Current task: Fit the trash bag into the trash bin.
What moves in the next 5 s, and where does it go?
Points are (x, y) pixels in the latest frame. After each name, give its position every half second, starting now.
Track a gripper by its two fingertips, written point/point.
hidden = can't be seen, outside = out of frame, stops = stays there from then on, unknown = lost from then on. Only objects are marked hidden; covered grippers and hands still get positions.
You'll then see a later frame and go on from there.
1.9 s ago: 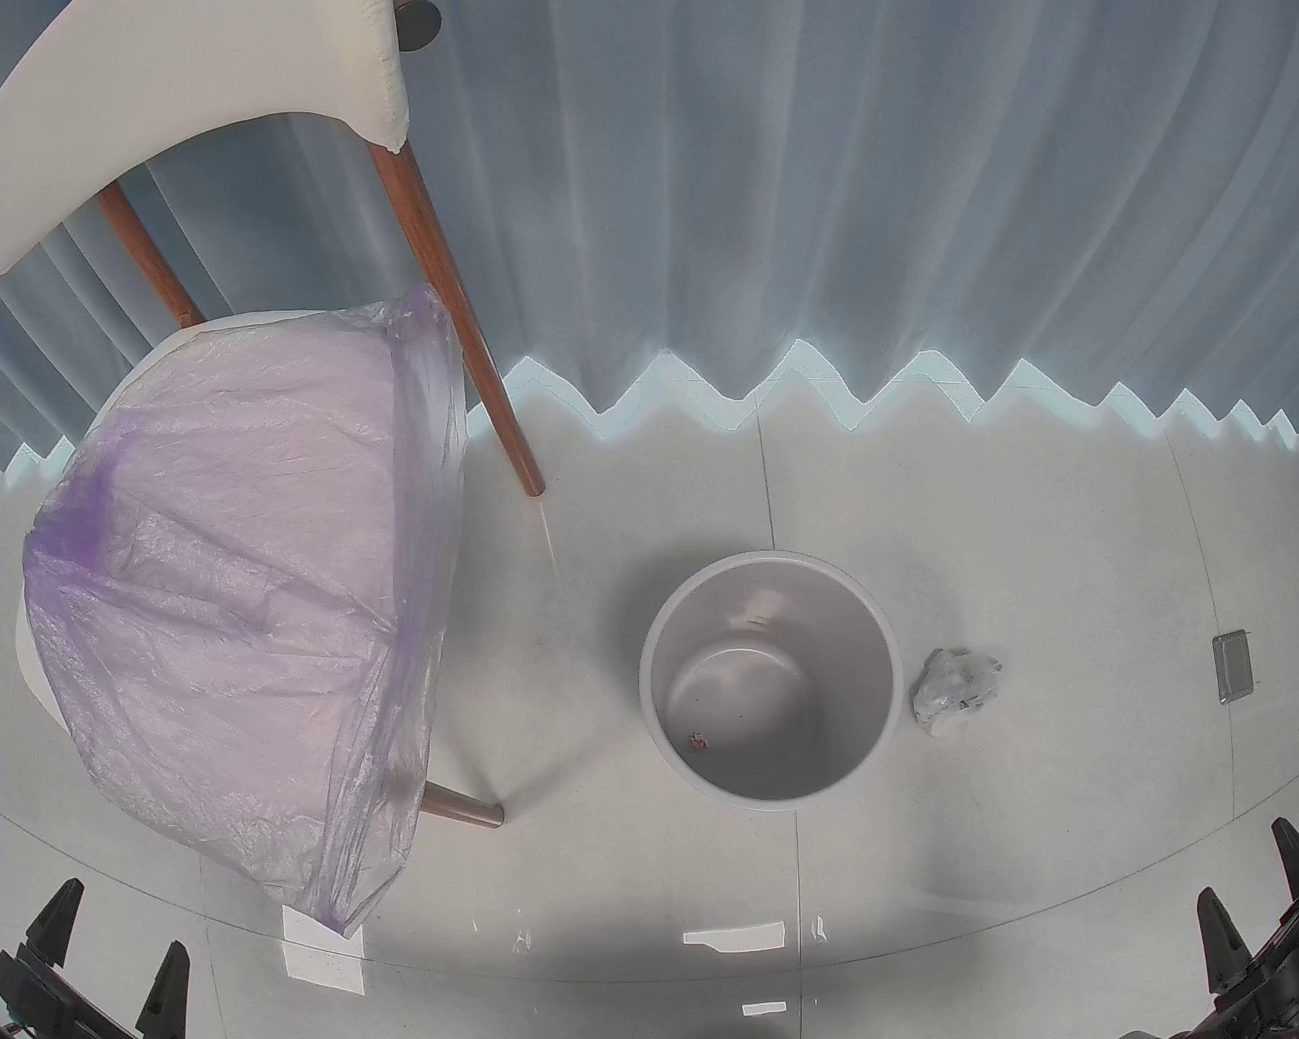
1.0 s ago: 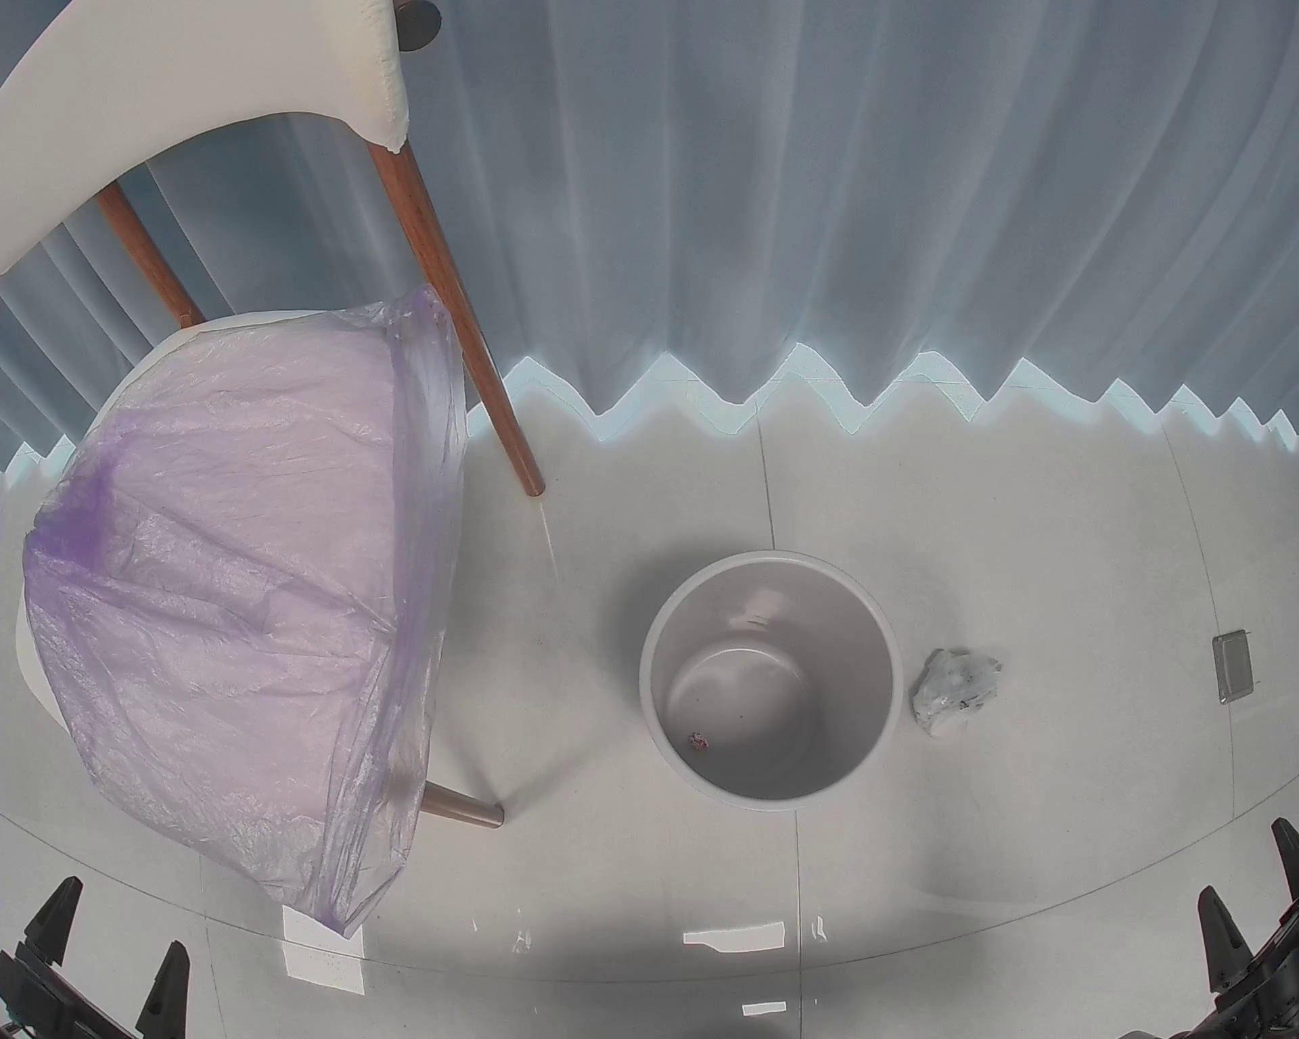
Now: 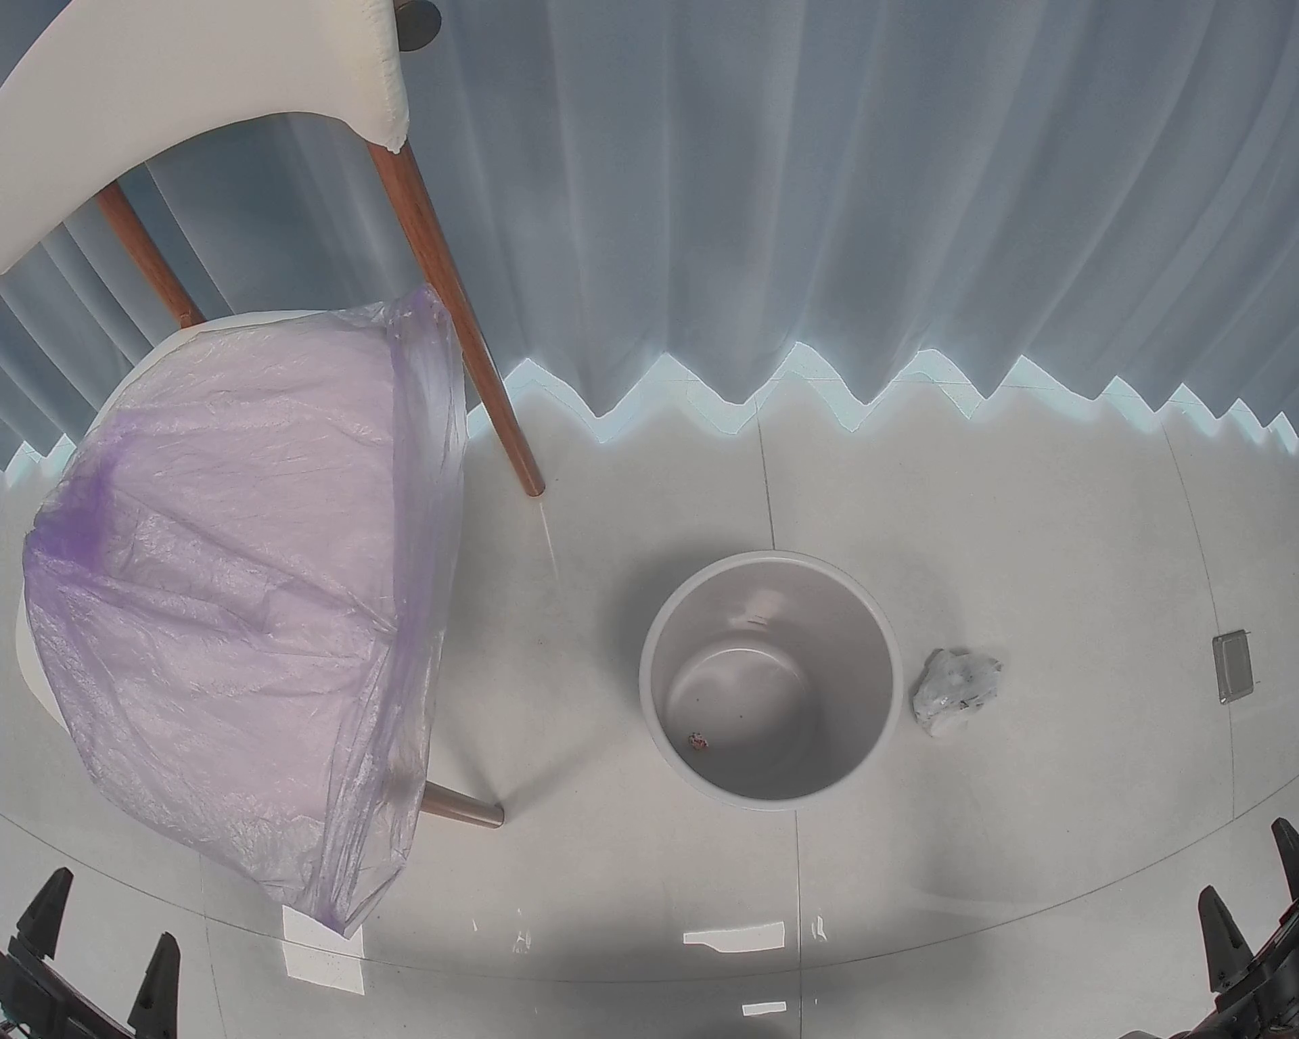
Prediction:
robot's left gripper: (74, 874)/(173, 938) outside/(106, 911) (33, 785)/(107, 944) (161, 817)/(220, 1020) (278, 888)/outside (348, 729)/(442, 911) (359, 638)/(495, 760) (369, 561)/(530, 646) (360, 569)/(516, 634) (353, 578)/(497, 640) (412, 607)/(422, 611)

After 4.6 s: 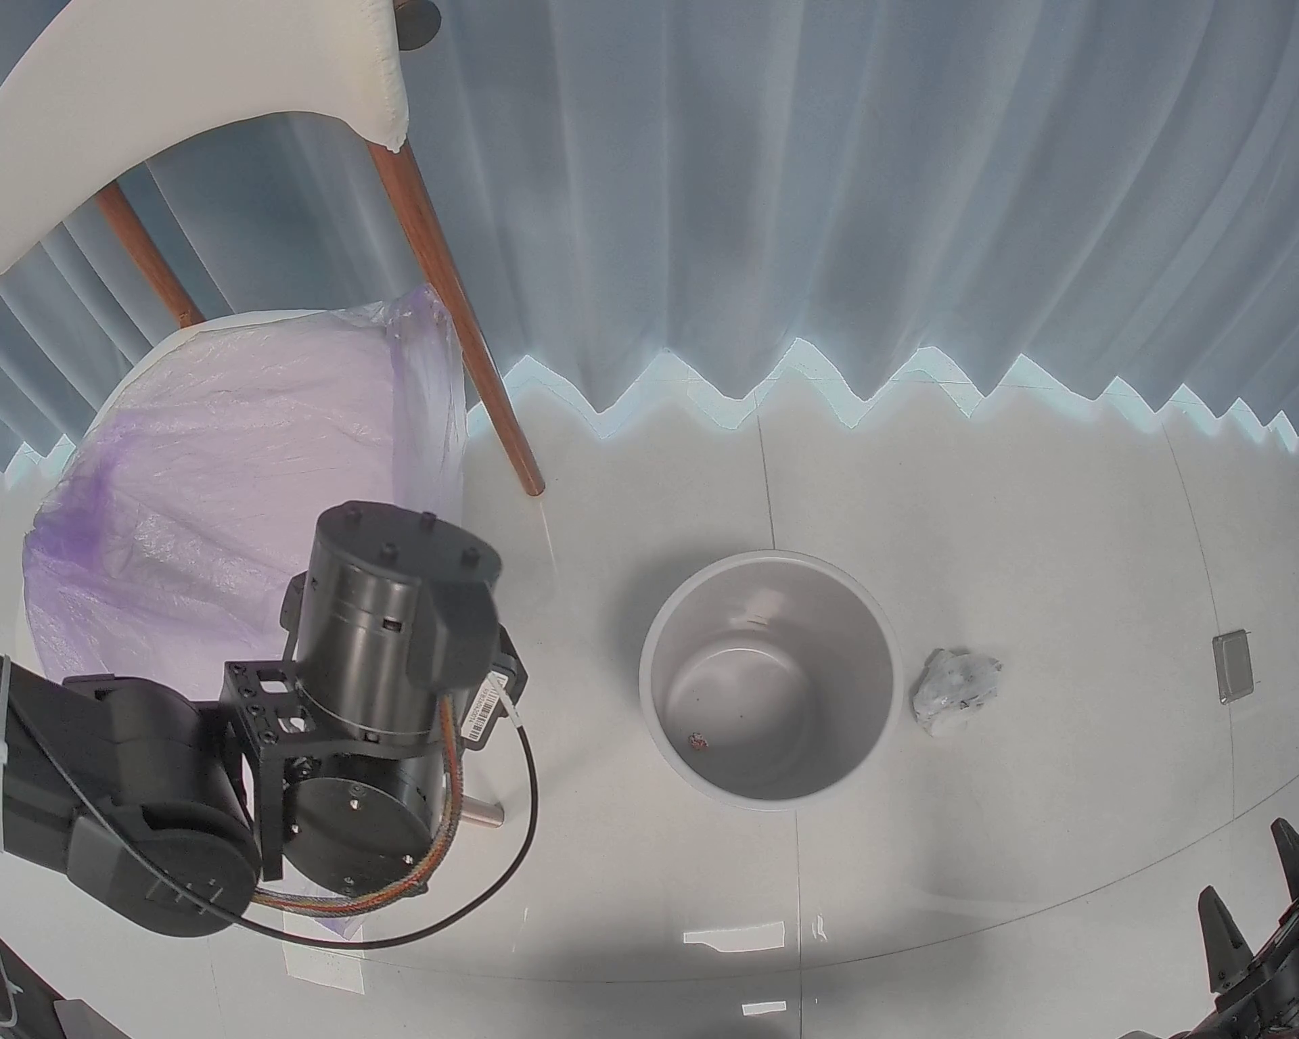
purple plastic trash bag: (260, 593) (274, 589) (288, 586) (316, 594) (366, 617) (425, 641) (555, 655) (730, 629) (847, 635) (832, 692) (770, 685)
robot's left gripper: (348, 576)/(491, 637) (413, 604)/(420, 608) (430, 566)/(438, 570) (424, 570)/(432, 576) (503, 632)/(510, 641) (598, 678)/(604, 690) (825, 563)/(836, 573) (1075, 531)/(1090, 537) (1111, 610)/(1123, 617) (925, 546)/(934, 551) (860, 537)/(867, 541)

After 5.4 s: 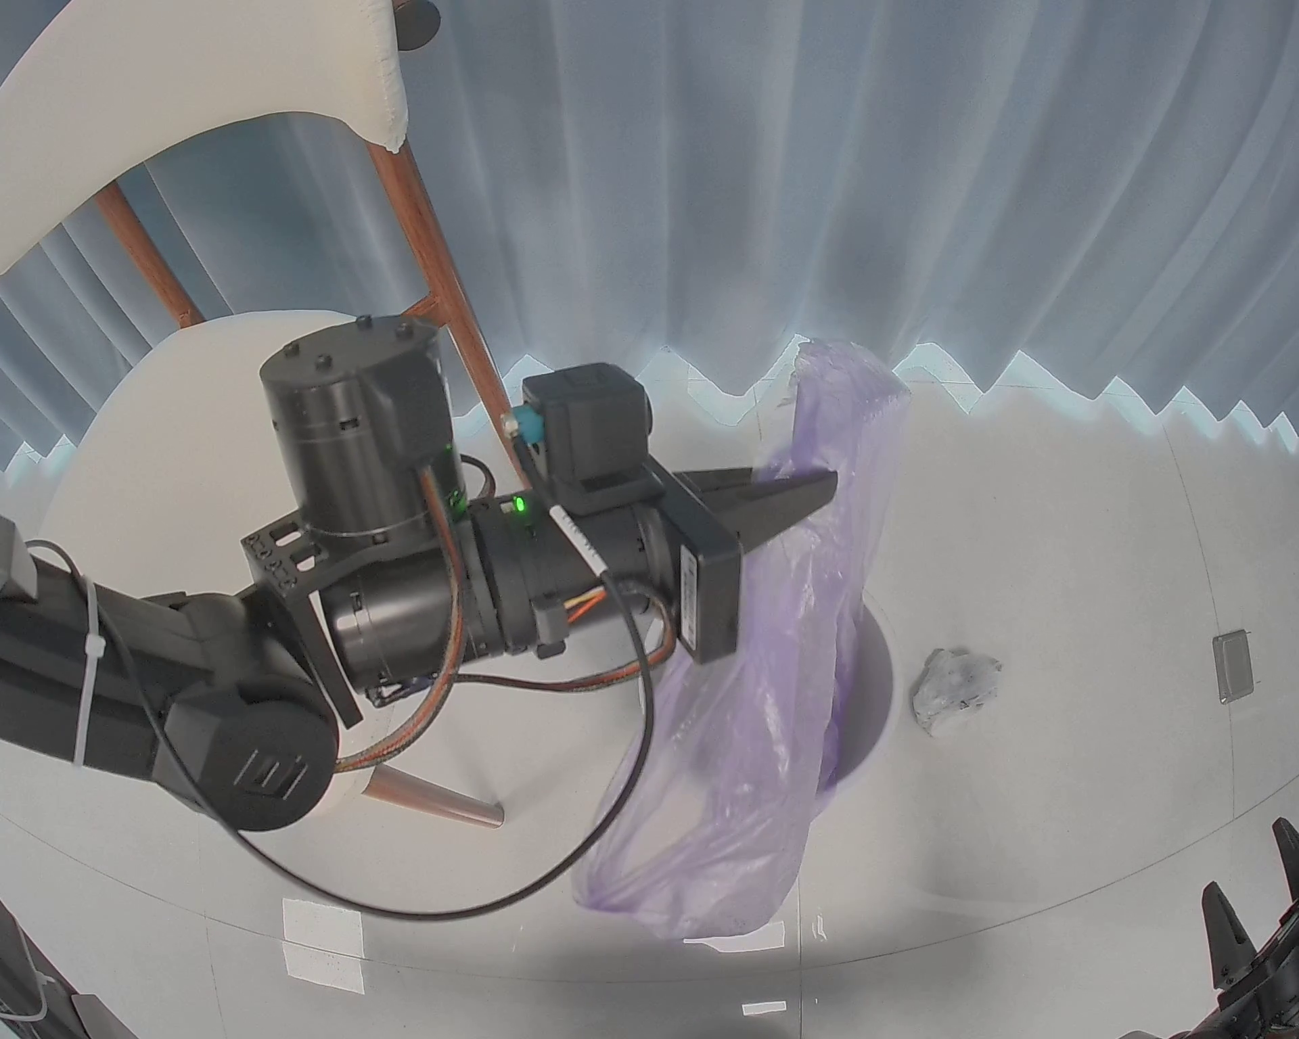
purple plastic trash bag: (755, 666) (767, 633) (777, 625) (758, 651) (736, 671) (717, 691) (710, 695) (716, 692) (725, 691) stops
robot's left gripper: (822, 483)/(828, 487) (820, 408)/(826, 412) (817, 435)/(823, 438) (791, 555)/(797, 560) (754, 541)/(761, 546) (732, 619)/(738, 625) (716, 608)/(723, 614) (723, 605)/(729, 610) (735, 608)/(741, 614) (752, 590)/(759, 595) (741, 585)/(747, 590)
robot's right gripper: (1206, 893)/(1271, 831) (1207, 893)/(1271, 831) (1207, 893)/(1271, 831) (1207, 893)/(1271, 831) (1207, 893)/(1271, 831) (1207, 891)/(1272, 831) (1259, 852)/(1285, 785) (1157, 938)/(1167, 861) outside/(1068, 997) outside/(1003, 958) (843, 1018)/(896, 927)

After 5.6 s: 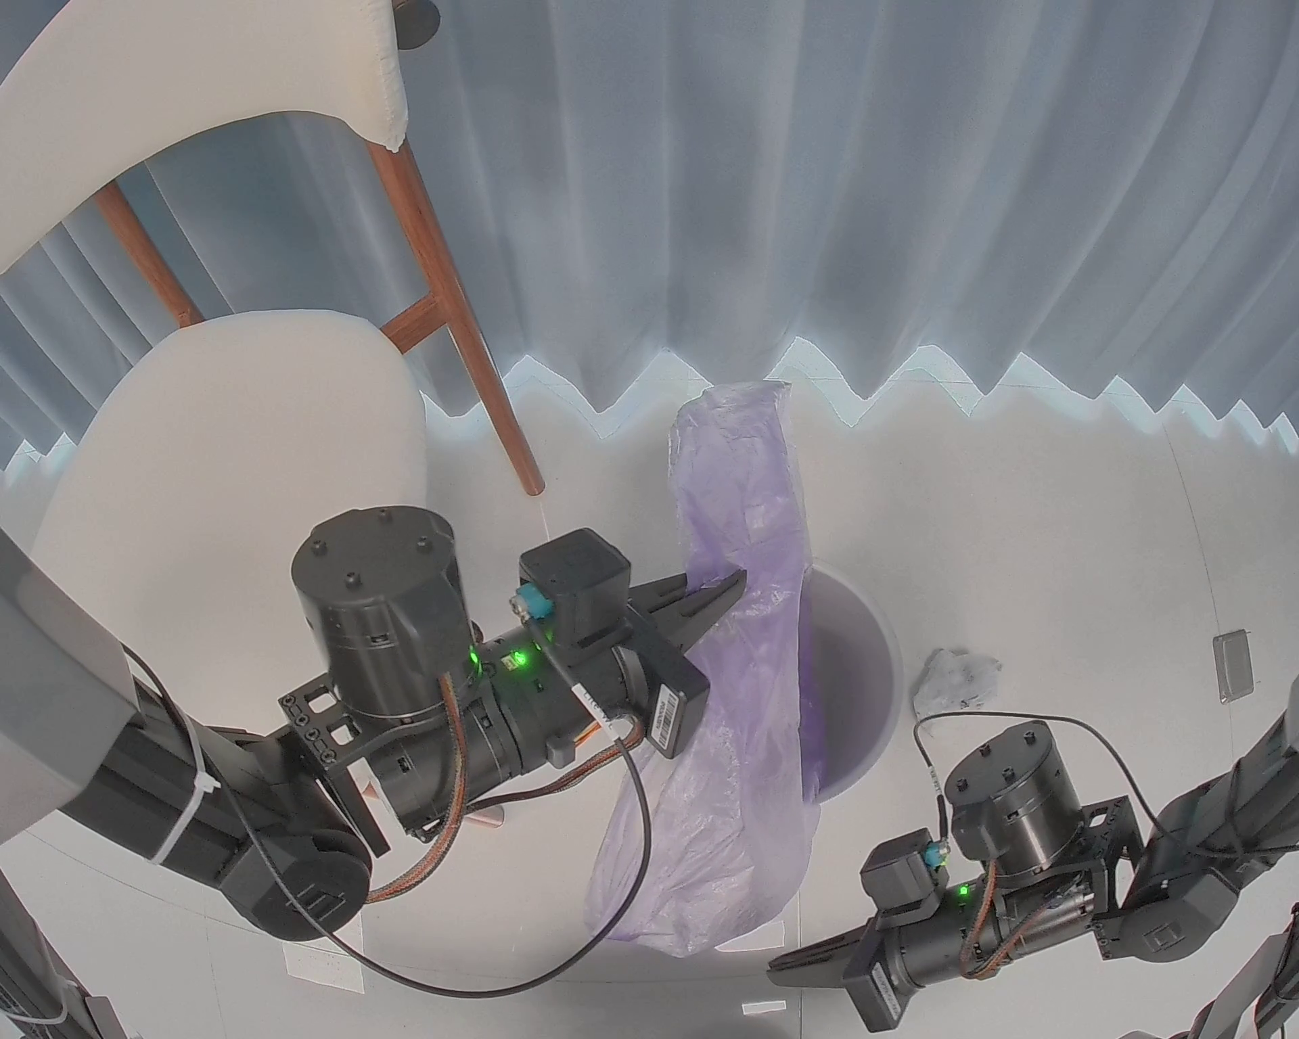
purple plastic trash bag: (721, 684) (722, 656) (726, 618) (734, 613) (744, 635) (761, 667) (757, 689) (755, 695) (756, 680) (759, 655) (775, 685)
robot's left gripper: (731, 580)/(737, 585) (728, 580)/(735, 585) (734, 584)/(741, 589) (728, 609)/(734, 614) (740, 643)/(746, 648) (797, 788)/(802, 794) (764, 837)/(768, 843) (680, 764)/(685, 770) (680, 700)/(685, 705) (666, 672)/(671, 677) (771, 740)/(776, 745)
robot's right gripper: (776, 983)/(779, 978) (696, 895)/(700, 891) (702, 692)/(706, 691) (740, 701)/(744, 700) (843, 807)/(847, 805) (933, 614)/(937, 614) (857, 547)/(861, 545) (784, 659)/(788, 656) (800, 676)/(803, 673) (934, 661)/(937, 659) (958, 723)/(1008, 711)

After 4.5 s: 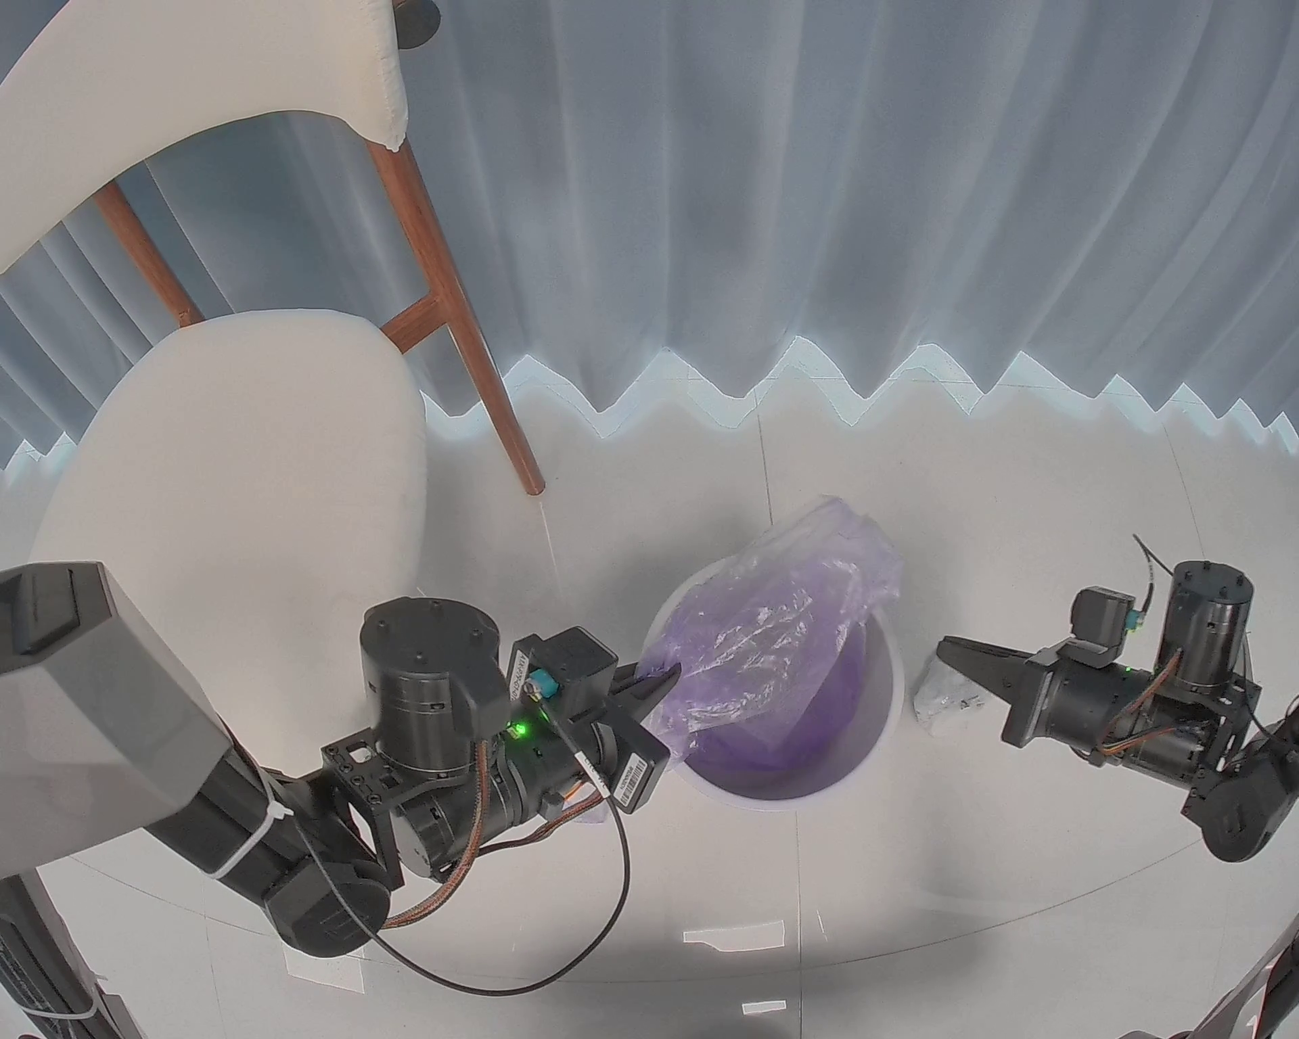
purple plastic trash bag: (759, 653) (776, 688) (782, 719) (777, 735) (777, 735) (775, 735) (775, 735) (781, 727) (781, 708) (780, 667) (783, 637)
robot's left gripper: (667, 671)/(673, 675) (777, 746)/(783, 751) (825, 804)/(829, 809) (838, 833)/(842, 838) (833, 833)/(837, 838) (831, 832)/(835, 837) (831, 831)/(836, 836) (833, 823)/(838, 827) (786, 765)/(790, 770) (742, 694)/(747, 698) (787, 678)/(793, 682)
robot's right gripper: (942, 658)/(945, 657) (956, 732)/(1010, 721) (921, 724)/(1000, 724) (850, 726)/(947, 717) (845, 738)/(944, 729) (831, 669)/(929, 672) (831, 667)/(929, 667) (902, 656)/(909, 657) (891, 610)/(897, 611) (804, 507)/(809, 508) (845, 516)/(850, 517)

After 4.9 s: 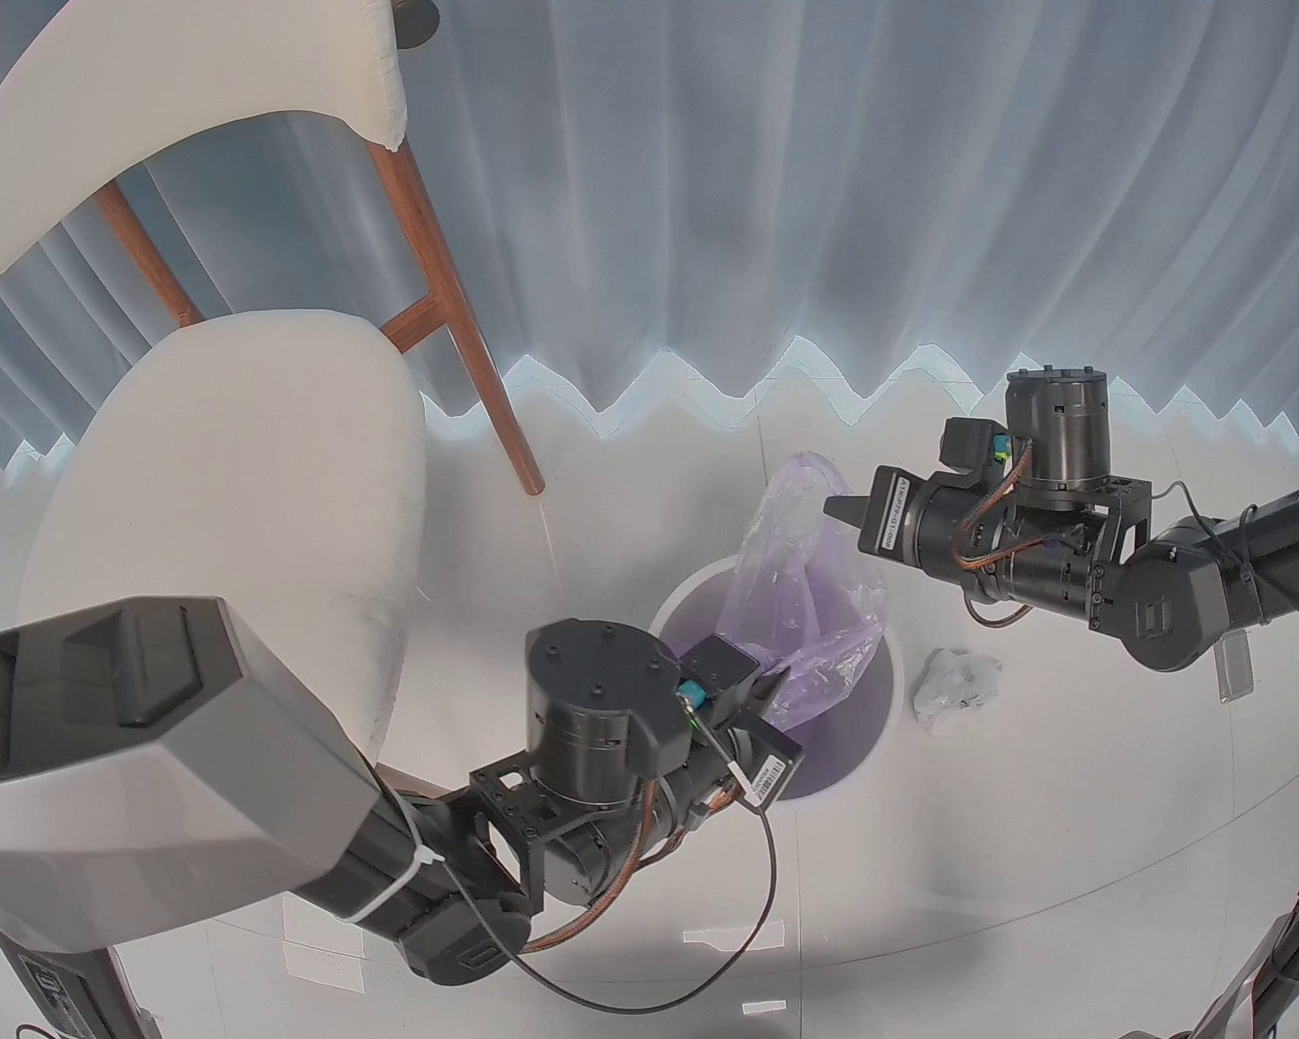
purple plastic trash bag: (779, 635) (797, 643) (805, 656) (802, 676) (802, 681) (802, 680) (790, 658) (774, 632) (759, 605) (759, 612) (759, 619)
robot's left gripper: (774, 670)/(780, 673) (821, 710)/(839, 722) (769, 653)/(889, 722) (641, 666)/(762, 737) (600, 714)/(710, 792) (617, 725)/(720, 800) (670, 722)/(675, 725) (664, 637)/(670, 639) (637, 548)/(642, 549) (601, 596)/(606, 597) (578, 661)/(583, 662)
robot's right gripper: (829, 514)/(834, 516) (903, 526)/(907, 527) (926, 559)/(929, 560) (943, 564)/(946, 565) (942, 565)/(946, 566) (944, 563)/(948, 563) (949, 559)/(952, 560) (942, 542)/(945, 543) (928, 495)/(931, 496) (934, 525)/(937, 526) (950, 572)/(953, 573)

